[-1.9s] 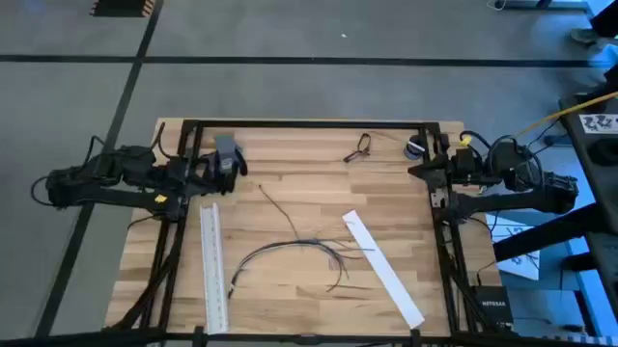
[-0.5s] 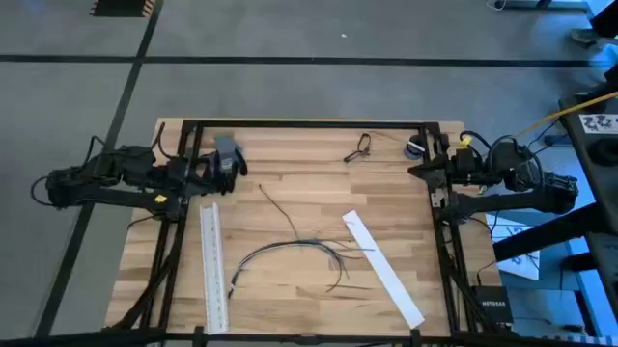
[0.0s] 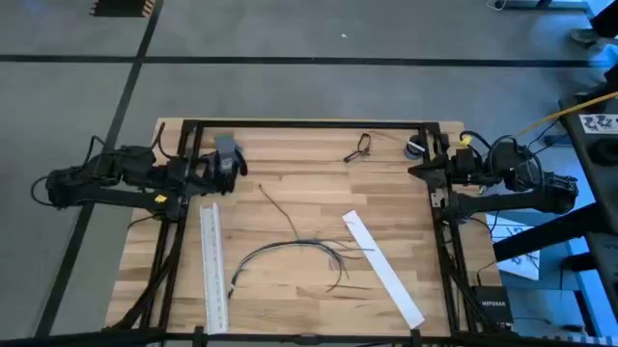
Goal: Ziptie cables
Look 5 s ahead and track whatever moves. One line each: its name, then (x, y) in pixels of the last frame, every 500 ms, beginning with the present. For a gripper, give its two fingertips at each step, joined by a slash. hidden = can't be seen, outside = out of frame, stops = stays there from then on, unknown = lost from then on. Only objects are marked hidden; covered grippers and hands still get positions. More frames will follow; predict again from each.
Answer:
left gripper: (218, 189)/(218, 186) (218, 189)/(218, 186) (218, 189)/(218, 186) (218, 189)/(218, 186) (218, 189)/(218, 186) (224, 187)/(224, 184) (248, 187)/(248, 184) (268, 190)/(268, 184) (263, 194)/(265, 182) (262, 200)/(267, 188) (264, 202)/(268, 193)

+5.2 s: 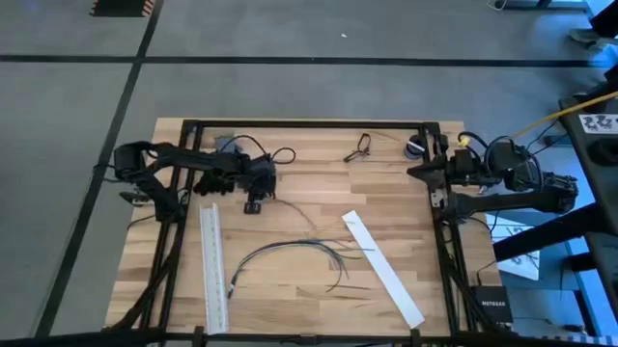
black zip tie: (293, 206) (297, 198) (297, 198) (298, 198) (299, 194) (302, 185) (307, 181) (310, 180) stops
left gripper: (265, 202)/(268, 195) (270, 206)/(270, 197) (268, 204)/(267, 196) (267, 210)/(267, 203) (268, 210)/(268, 206) (269, 207)/(269, 204) (273, 206)/(273, 203) (278, 207)/(278, 204) (284, 208)/(284, 206) (283, 209)/(283, 206) (276, 205)/(276, 203)
right gripper: (406, 173)/(406, 171) (406, 173)/(406, 171) (406, 173)/(406, 171) (406, 173)/(406, 171) (404, 170)/(404, 168) (370, 177)/(370, 175) (347, 185)/(348, 181) (344, 191)/(347, 183) (335, 194)/(339, 183) (324, 200)/(326, 188) (314, 207)/(313, 195)

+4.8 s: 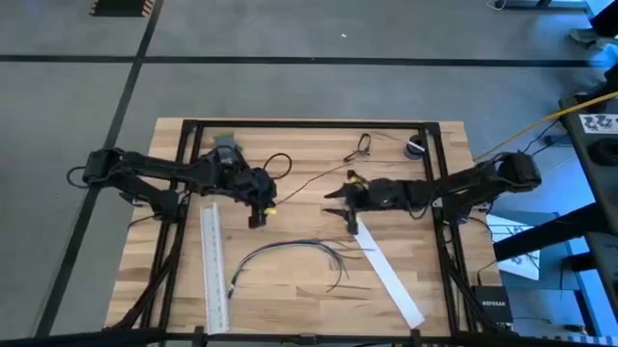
black zip tie: (310, 180) (314, 183) (316, 187) (313, 187) (313, 190) (314, 194) (318, 190) (323, 188) (327, 190) stops
left gripper: (275, 206)/(275, 203) (277, 204)/(277, 202) (277, 203)/(277, 201) (273, 199)/(273, 191) (264, 203)/(264, 191) (254, 209)/(255, 194) (255, 209)/(256, 192) (260, 206)/(259, 190) (273, 199)/(270, 187) (290, 193)/(287, 183) (302, 191)/(296, 180)
right gripper: (323, 209)/(323, 197) (300, 204)/(299, 193) (292, 203)/(290, 193) (291, 196)/(288, 184) (284, 193)/(282, 184) (276, 192)/(275, 188) (279, 186)/(278, 183) (281, 186)/(280, 183) (284, 187)/(284, 185) (290, 182)/(290, 180) (293, 182)/(293, 179)

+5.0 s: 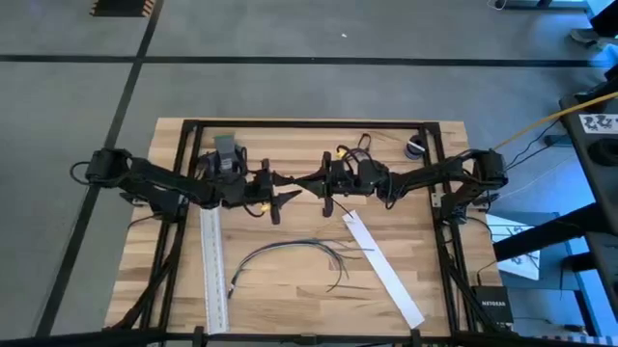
black zip tie: (324, 194) (324, 193) (324, 193) (324, 193) (324, 194) (328, 178) (330, 173) (329, 174) (373, 219) (373, 220) (374, 224)
right gripper: (293, 182)/(293, 179) (294, 180)/(294, 177) (294, 179)/(294, 177) (294, 179)/(294, 177) (294, 179)/(294, 177) (295, 179)/(295, 176) (314, 175)/(314, 173) (316, 176)/(318, 168) (327, 181)/(329, 170) (337, 192)/(336, 174) (338, 200)/(334, 184)

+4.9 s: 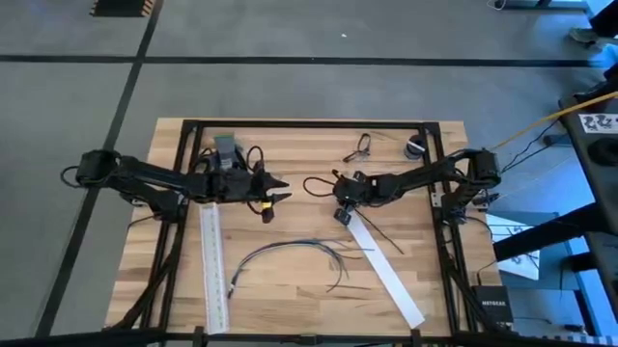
black zip tie: (375, 226) (374, 218) (374, 218) (375, 211) (376, 204) (355, 204) (333, 190) (328, 188) (328, 187) (321, 188) (311, 193)
left gripper: (293, 194)/(290, 185) (292, 194)/(290, 185) (291, 196)/(288, 186) (291, 195)/(288, 186) (291, 195)/(289, 186) (291, 196)/(289, 186) (298, 191)/(296, 181) (305, 185)/(302, 176) (309, 181)/(306, 174) stops
right gripper: (338, 200)/(334, 183) (336, 202)/(334, 190) (341, 198)/(339, 186) (340, 197)/(339, 189) (339, 196)/(339, 192) (314, 189)/(314, 187) (297, 172)/(297, 170) (294, 170)/(294, 168) (293, 172)/(293, 169) (304, 175)/(304, 168) (329, 192)/(326, 182)

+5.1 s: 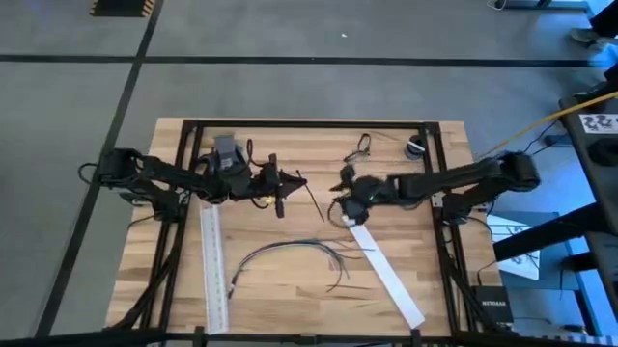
flat white plastic strip: (383, 269) (383, 269) (383, 269) (380, 263) (379, 259) stops
right gripper: (333, 200)/(328, 190) (324, 205)/(319, 195) (319, 214)/(314, 206) (314, 214)/(310, 209) (307, 215)/(305, 212) (301, 220)/(300, 218) (295, 216)/(295, 213) (295, 211)/(295, 208) stops

